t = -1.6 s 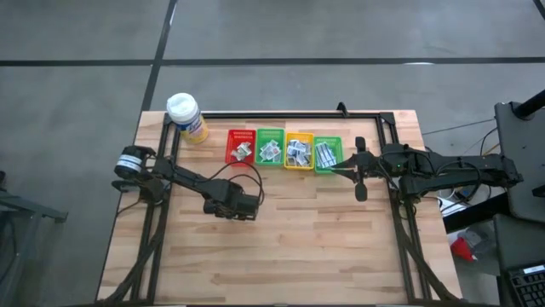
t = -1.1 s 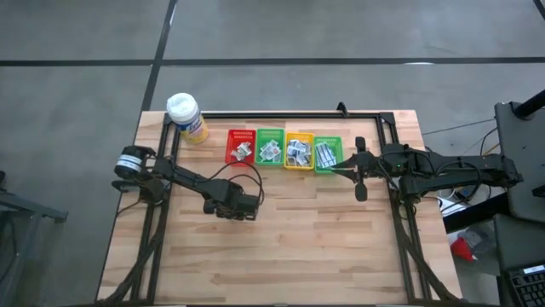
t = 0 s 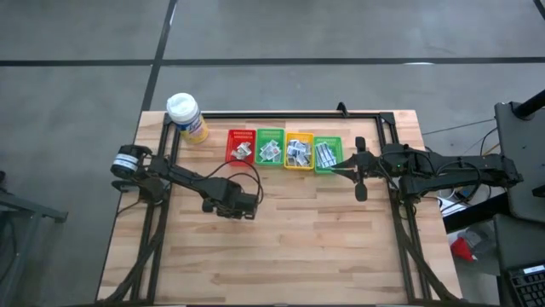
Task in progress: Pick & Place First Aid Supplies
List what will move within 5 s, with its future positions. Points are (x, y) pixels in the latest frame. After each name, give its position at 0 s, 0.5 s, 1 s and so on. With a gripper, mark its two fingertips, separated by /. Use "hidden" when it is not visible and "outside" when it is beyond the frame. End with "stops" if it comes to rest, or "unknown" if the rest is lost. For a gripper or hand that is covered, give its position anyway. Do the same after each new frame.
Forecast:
robot's left gripper: (234, 213)/(238, 214) (236, 214)/(236, 214) (238, 197)/(238, 197) (245, 144)/(245, 144) (241, 130)/(241, 130) (242, 148)/(242, 148) (242, 149)/(242, 149) (242, 149)/(242, 149) (239, 146)/(245, 152) (236, 143)/(243, 151) (245, 164)/(251, 172)

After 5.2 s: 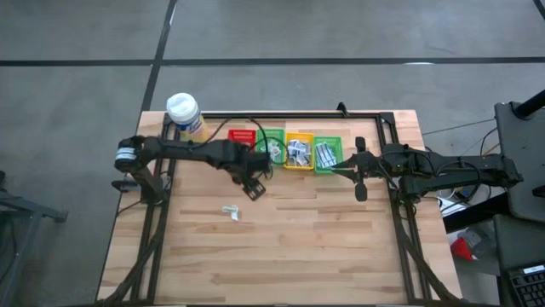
small white packet: (230, 209) (230, 209) hidden hidden hidden hidden hidden hidden hidden (231, 180) (240, 152)
robot's left gripper: (244, 177)/(252, 185) (235, 196)/(241, 206) (229, 197)/(231, 208) (229, 203)/(231, 214) (227, 204)/(228, 215) (228, 205)/(229, 216) (228, 210)/(228, 214) (229, 211)/(229, 211) (225, 206)/(225, 206) (233, 180)/(233, 180) (236, 138)/(236, 138)

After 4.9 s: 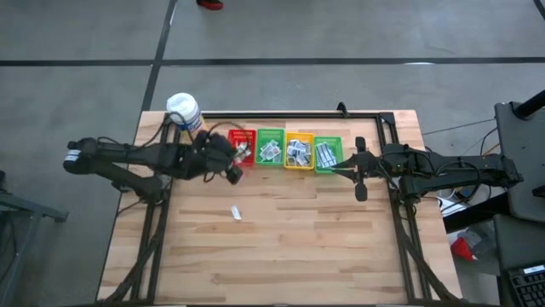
robot's left gripper: (235, 145)/(235, 145) (242, 124)/(242, 124) (241, 132)/(241, 132) (237, 142)/(237, 142) (235, 148)/(235, 148) (234, 149)/(236, 151) (232, 145)/(239, 150) (237, 169)/(245, 173) (232, 188)/(238, 193) (231, 200)/(237, 205) (232, 203)/(238, 209)

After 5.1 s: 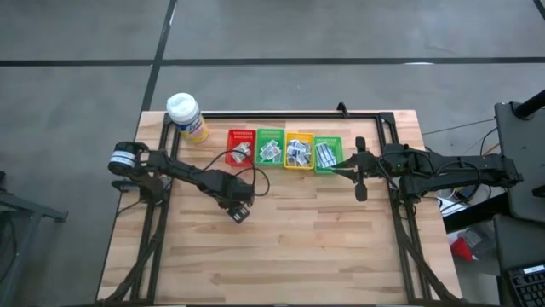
small white packet: (236, 212) (236, 212) (238, 211) (245, 200) (250, 174) (244, 150) hidden hidden hidden hidden (241, 151)
robot's left gripper: (232, 202)/(237, 209) (235, 205)/(238, 208) (238, 207)/(238, 207) (243, 203)/(243, 203) (242, 162)/(242, 162) (229, 133)/(229, 133) (229, 133)/(229, 133) (236, 145)/(236, 145) (236, 148)/(239, 148) (238, 143)/(247, 146) (230, 140)/(236, 147)

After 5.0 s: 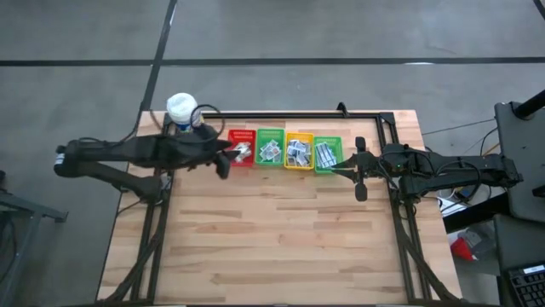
robot's left gripper: (230, 140)/(236, 147) (225, 151)/(229, 161) (218, 158)/(220, 168) (210, 162)/(210, 171) stops
robot's right gripper: (331, 170)/(332, 168) (331, 170)/(332, 168) (334, 171)/(334, 168) (352, 166)/(352, 164) (357, 169)/(357, 167) (350, 176)/(350, 174) (344, 178)/(344, 176) stops

